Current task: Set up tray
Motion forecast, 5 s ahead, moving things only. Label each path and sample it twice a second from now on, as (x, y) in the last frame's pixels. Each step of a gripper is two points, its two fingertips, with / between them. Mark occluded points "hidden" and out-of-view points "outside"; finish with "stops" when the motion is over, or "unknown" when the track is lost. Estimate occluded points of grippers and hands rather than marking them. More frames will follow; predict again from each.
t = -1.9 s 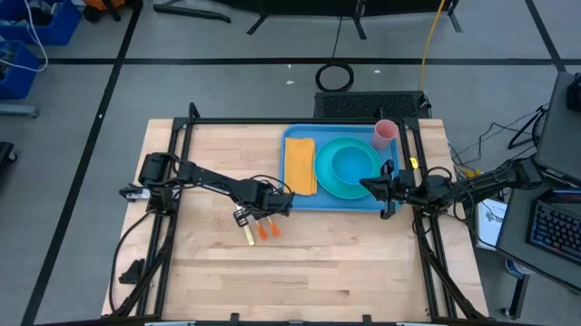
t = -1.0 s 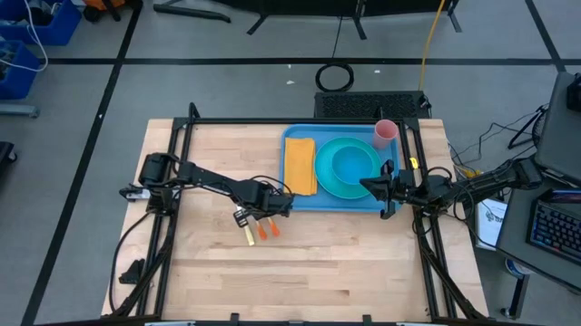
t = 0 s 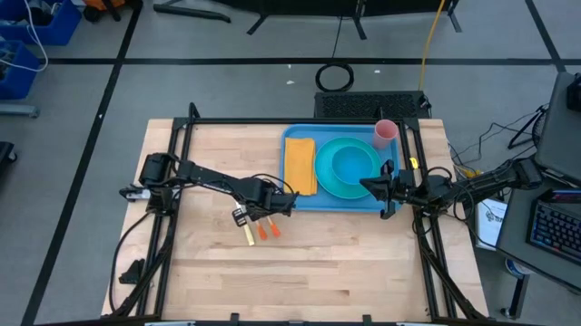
fork with orange handle: (266, 213) (266, 213) (266, 213) (266, 213) (269, 213) (271, 204) (276, 182) (280, 167) (285, 162) stops
robot's left gripper: (259, 212)/(265, 209) (261, 213)/(267, 210) (264, 213)/(268, 211) (267, 212)/(268, 212) (268, 211)/(268, 211) (270, 203)/(270, 202) (275, 181)/(276, 181) (278, 162)/(279, 162) (287, 163)/(287, 163) stops

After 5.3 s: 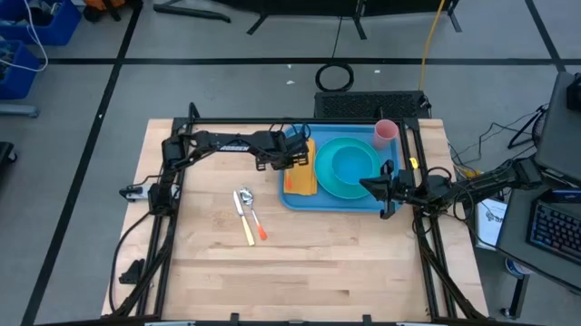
robot's left gripper: (287, 163)/(287, 163) (288, 164)/(288, 164) (289, 167)/(289, 167) (290, 166)/(291, 166) (291, 169)/(292, 169) (290, 169)/(292, 168) (291, 169)/(297, 168) (292, 168)/(297, 167) (299, 166)/(299, 166) (298, 168)/(298, 168) (295, 169)/(295, 169)

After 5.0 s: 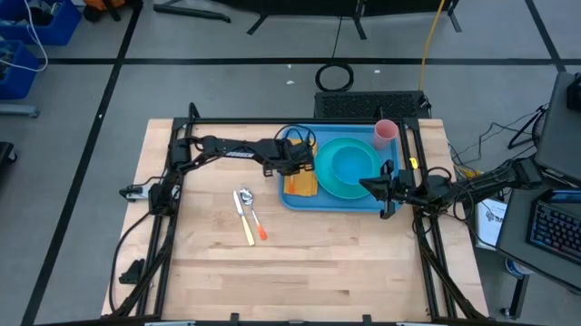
robot's left gripper: (295, 169)/(295, 169) (296, 169)/(296, 169) (296, 168)/(296, 168) (295, 168)/(295, 168) (293, 168)/(293, 168) (304, 169)/(304, 169) (310, 164)/(310, 164) (277, 179)/(277, 179) (258, 197)/(260, 196) (249, 211)/(255, 208) (252, 215)/(258, 212)

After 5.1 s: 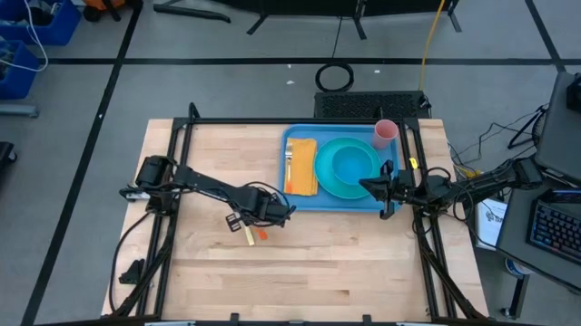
spoon with orange handle: (253, 214) (253, 214) (253, 214) (253, 214) (253, 214) (253, 214) (253, 214) (254, 213) (260, 209) (268, 195) (274, 179)
robot's left gripper: (252, 214)/(258, 211) (250, 212)/(256, 209) (249, 213)/(255, 209) (248, 214)/(254, 210) (253, 215)/(258, 211) (252, 215)/(258, 212) (253, 213)/(255, 213) (256, 211)/(256, 211) (259, 208)/(259, 207) (267, 194)/(268, 194) (274, 176)/(274, 176)

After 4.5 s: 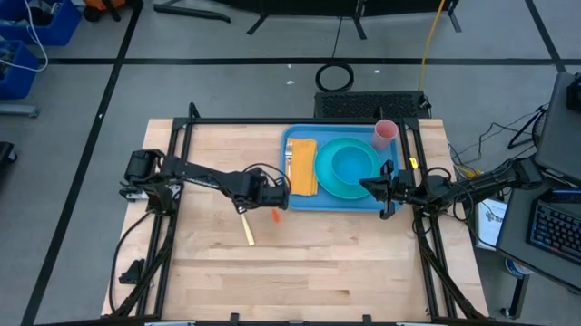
spoon with orange handle: (268, 195) (274, 179) (281, 163) (287, 158) (293, 159) (296, 163) stops
robot's left gripper: (267, 194)/(268, 194) (274, 176)/(274, 176) (281, 161)/(282, 161) (290, 154)/(291, 154) (296, 159)/(296, 159) (297, 164)/(298, 164) (295, 163)/(296, 163) (296, 164)/(296, 164) (296, 164)/(296, 164) (298, 168)/(298, 168) (298, 169)/(299, 169)

